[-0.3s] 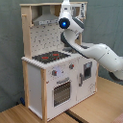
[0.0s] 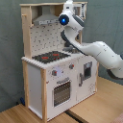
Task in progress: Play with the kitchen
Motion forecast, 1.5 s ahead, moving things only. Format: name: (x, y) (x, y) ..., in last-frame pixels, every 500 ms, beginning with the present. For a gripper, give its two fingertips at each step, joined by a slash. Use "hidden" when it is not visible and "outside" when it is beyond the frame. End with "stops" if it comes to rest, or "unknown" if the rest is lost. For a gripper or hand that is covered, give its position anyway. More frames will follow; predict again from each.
white toy microwave door: (79, 11) (81, 11) (84, 12) hidden
gripper: (71, 12)/(71, 12) (77, 12)/(77, 12) (82, 13)/(82, 13) (84, 12)/(84, 12)

